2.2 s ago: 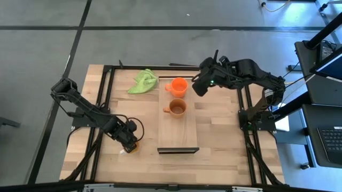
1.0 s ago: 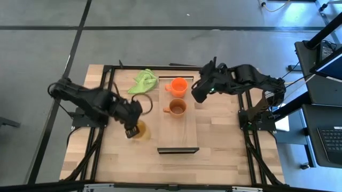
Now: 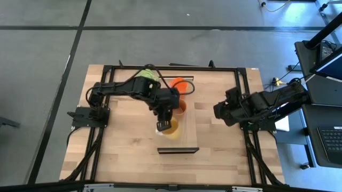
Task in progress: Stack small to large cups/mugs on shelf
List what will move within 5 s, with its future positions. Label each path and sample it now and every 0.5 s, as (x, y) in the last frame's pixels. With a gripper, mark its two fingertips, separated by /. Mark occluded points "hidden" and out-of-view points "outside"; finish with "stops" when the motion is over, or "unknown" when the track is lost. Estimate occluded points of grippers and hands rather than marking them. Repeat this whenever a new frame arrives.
white mug with yellow interior: (170, 129) (173, 134) (174, 137) (175, 135) (175, 135) stops
robot's left gripper: (170, 119)/(170, 119) (172, 128)/(172, 128) (174, 128)/(174, 129) (174, 125)/(174, 126) (175, 125)/(175, 125) (175, 125)/(175, 125) (175, 126)/(175, 126) (176, 125)/(177, 126) (175, 127)/(175, 128) (174, 125)/(174, 127) (174, 124)/(174, 126)
robot's right gripper: (219, 103)/(226, 101) (211, 108)/(217, 105) (202, 121)/(207, 118) (196, 132)/(201, 129) (191, 135)/(195, 133) (193, 132)/(193, 132) stops

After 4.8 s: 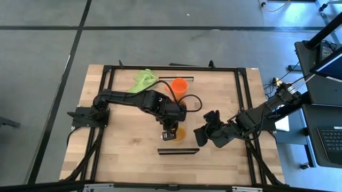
robot's left gripper: (174, 124)/(174, 127) (174, 124)/(174, 126) (176, 124)/(176, 127) (176, 120)/(176, 123) (176, 117)/(176, 120) (165, 116)/(164, 120) (134, 101)/(133, 104) (118, 86)/(117, 88) (110, 89)/(109, 91) (117, 97)/(116, 100) (130, 100)/(130, 102)
robot's right gripper: (194, 132)/(195, 131) (193, 133)/(194, 133) (190, 135)/(191, 135) (190, 133)/(191, 133) (183, 118)/(183, 118) (202, 99)/(202, 99) (221, 92)/(221, 92) (228, 94)/(228, 94) (250, 95)/(249, 94) (242, 99)/(242, 97) (225, 109)/(225, 108)

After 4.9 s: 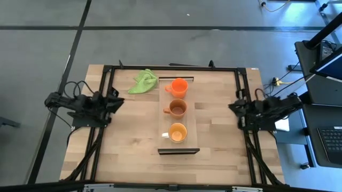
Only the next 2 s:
robot's left gripper: (124, 99)/(123, 102) (135, 101)/(135, 102) stops
robot's right gripper: (229, 106)/(229, 105) (216, 117)/(216, 116) stops

